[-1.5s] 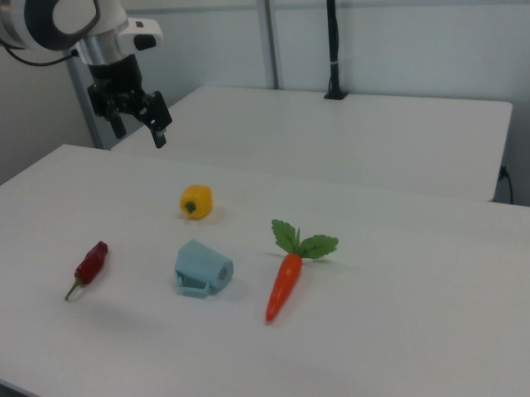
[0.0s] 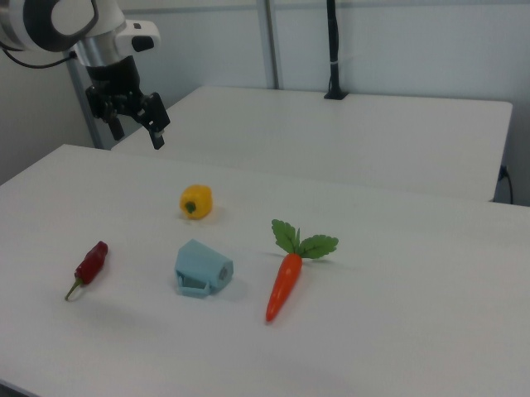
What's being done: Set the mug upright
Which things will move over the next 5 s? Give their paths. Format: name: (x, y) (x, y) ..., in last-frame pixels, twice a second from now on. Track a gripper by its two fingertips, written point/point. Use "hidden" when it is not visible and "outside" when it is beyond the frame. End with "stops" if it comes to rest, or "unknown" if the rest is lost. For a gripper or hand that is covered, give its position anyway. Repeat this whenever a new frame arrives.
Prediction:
light blue mug: (203, 268) (203, 268) (203, 268) (203, 268) (205, 270) (210, 273) (196, 260) (177, 242) (157, 224) (178, 226) (183, 238)
gripper: (159, 146)/(122, 138) (159, 156)/(126, 152) (162, 181)/(141, 183) (181, 221)/(161, 226) (199, 244)/(180, 253) (224, 260)/(206, 272) (227, 263)/(217, 269) (204, 256)/(202, 256) (178, 232)/(175, 231) (200, 232)/(197, 231) (208, 253)/(204, 253)

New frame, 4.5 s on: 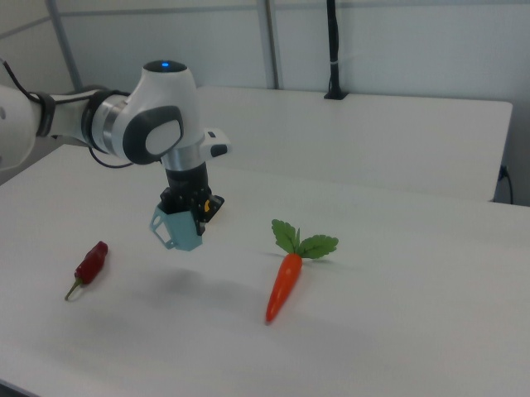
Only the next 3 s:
light blue mug: (179, 227) (183, 239) (187, 251) (189, 258) stops
gripper: (201, 233)/(198, 232) (208, 255)/(204, 254) (212, 268)/(204, 267) (223, 248)/(188, 242) (185, 177)/(146, 168) (147, 146)/(114, 132) (170, 146)/(132, 135)

